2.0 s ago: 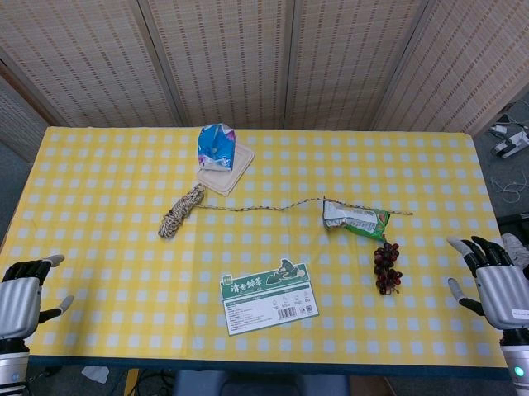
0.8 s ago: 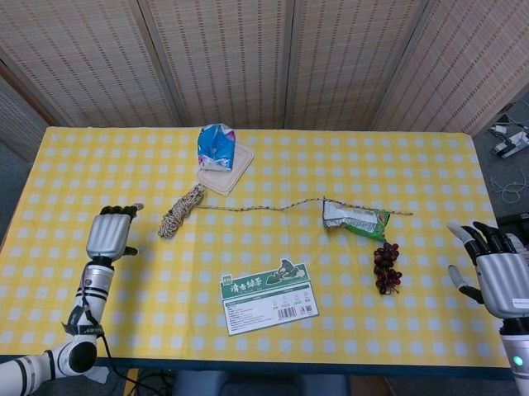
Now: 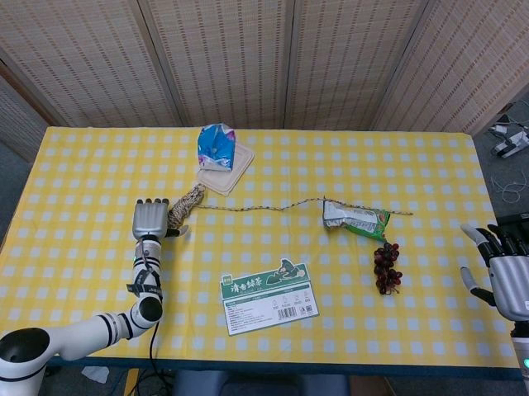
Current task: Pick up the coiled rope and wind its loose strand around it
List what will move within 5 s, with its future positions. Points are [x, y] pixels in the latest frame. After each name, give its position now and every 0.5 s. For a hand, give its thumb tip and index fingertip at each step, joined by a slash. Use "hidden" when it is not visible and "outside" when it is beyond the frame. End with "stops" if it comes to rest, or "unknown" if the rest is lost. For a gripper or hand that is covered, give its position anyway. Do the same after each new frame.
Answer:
coiled beige speckled rope: [183, 211] [183, 210] [183, 210] [182, 208] [181, 203] [185, 195] [178, 203] [173, 214] [172, 216] stops
left robot hand: [187, 227]/[168, 201] [193, 224]/[174, 207] [187, 224]/[174, 208] [186, 222]/[174, 206] [186, 215]/[173, 200] [190, 210]/[175, 189] [182, 221]/[165, 196] [176, 233]/[160, 206] [176, 236]/[159, 209] stops
right robot hand: [464, 268]/[462, 225] [467, 270]/[467, 227] [465, 270]/[465, 227] [465, 270]/[465, 227] [466, 271]/[465, 228] [447, 263]/[441, 225] [394, 246]/[382, 216] [350, 227]/[341, 202] [326, 219]/[321, 195] [318, 216]/[309, 194] [311, 214]/[303, 198]

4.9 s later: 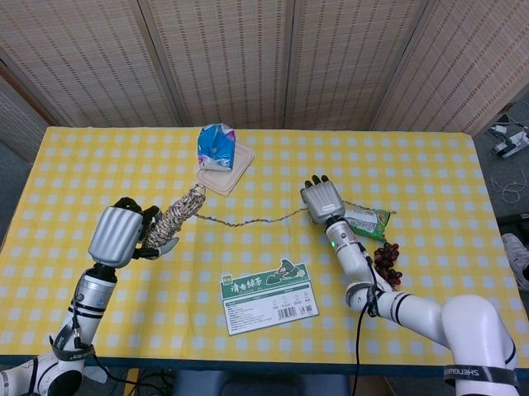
coiled beige speckled rope: [174, 219] [172, 219] [170, 220] [167, 216] [162, 203] [176, 195] [205, 210] [229, 230] [235, 231] [201, 198] [180, 176]
left robot hand: [177, 239]/[160, 213] [175, 238]/[159, 212] [173, 239]/[157, 213] [172, 234]/[154, 209] [166, 221]/[149, 198] [179, 213]/[163, 189] [205, 225]/[193, 199] [224, 245]/[216, 217] [227, 248]/[217, 219] [203, 220]/[187, 194] [185, 197]/[167, 174]
right robot hand: [312, 215]/[303, 197] [310, 213]/[304, 202] [308, 211]/[304, 204] [308, 211]/[303, 204] [305, 211]/[300, 203] [281, 214]/[275, 205] [247, 205]/[240, 196] [243, 190]/[236, 180] [260, 182]/[253, 172] [269, 200]/[264, 191] [257, 227]/[250, 219]

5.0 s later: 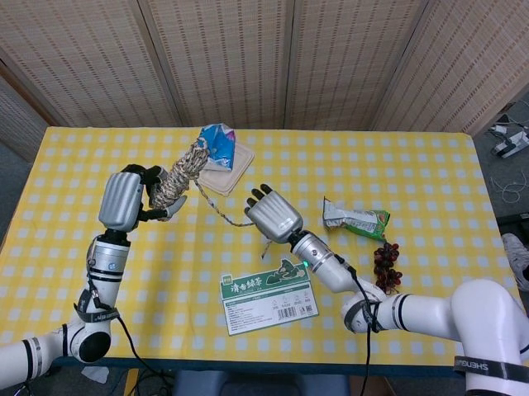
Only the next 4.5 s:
coiled beige speckled rope: [180, 176] [181, 188] [192, 206] [213, 225] [213, 220] [202, 204] [200, 197] [197, 197] [186, 194] [175, 189]
left robot hand: [185, 197]/[167, 174] [179, 207]/[165, 183] [185, 222]/[176, 198] [205, 238]/[198, 214] [207, 235]/[196, 210] [199, 220]/[184, 196] [197, 214]/[181, 190] [193, 213]/[179, 189] [180, 209]/[166, 186] [169, 204]/[155, 183]
right robot hand: [257, 227]/[250, 219] [237, 223]/[230, 216] [225, 212]/[217, 205] [228, 197]/[221, 189] [235, 196]/[228, 188] [234, 204]/[228, 196] [225, 208]/[220, 198] [244, 218]/[227, 183] [312, 215]/[290, 167] [395, 245]/[387, 194]

